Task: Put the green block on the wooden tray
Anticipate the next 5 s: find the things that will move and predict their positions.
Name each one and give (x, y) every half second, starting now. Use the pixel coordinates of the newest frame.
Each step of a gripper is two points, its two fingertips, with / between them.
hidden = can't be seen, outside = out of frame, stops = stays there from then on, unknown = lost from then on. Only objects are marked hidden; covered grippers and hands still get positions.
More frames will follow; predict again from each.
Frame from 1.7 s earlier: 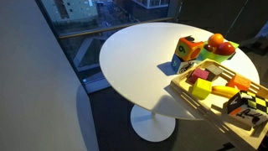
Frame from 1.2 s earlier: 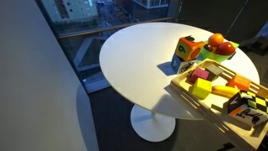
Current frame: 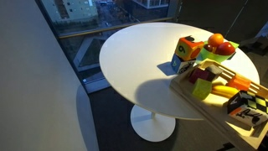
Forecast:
gripper: outside outside outside outside/(258, 15) outside/(256, 18) outside/(256, 18) outside/(255, 21) outside/(252, 24) (263, 23)/(249, 27) (256, 27)/(246, 31) (247, 32)/(238, 36)

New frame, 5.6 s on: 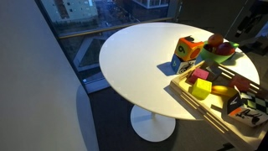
green block: (230, 48) (230, 48) (230, 48) (230, 48) (231, 47) (232, 43) (236, 40) (242, 41) (250, 42) (255, 43) (256, 43)
gripper: (246, 33)/(237, 37) (241, 34)/(232, 38) (235, 38)/(226, 43) (232, 40)/(225, 45) (230, 43)/(225, 46) (232, 38)/(227, 41) (235, 34)/(230, 37) (241, 34)/(237, 38) (249, 35)/(246, 40) (254, 36)/(252, 41) (254, 35)/(252, 41)

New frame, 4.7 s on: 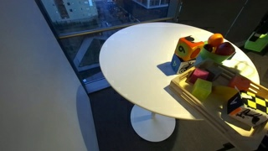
green block: (256, 43) (256, 43) (255, 43) (251, 45) (247, 51) (242, 60) (236, 69) (223, 79) (219, 80) stops
gripper: (254, 35)/(252, 41) (254, 35)/(252, 41) (253, 36)/(251, 41) (247, 36)/(246, 43) (243, 44)/(244, 53) (239, 57)/(241, 67) (231, 61)/(233, 72) (230, 62)/(232, 74) (239, 47)/(238, 62) (258, 22)/(253, 34) outside

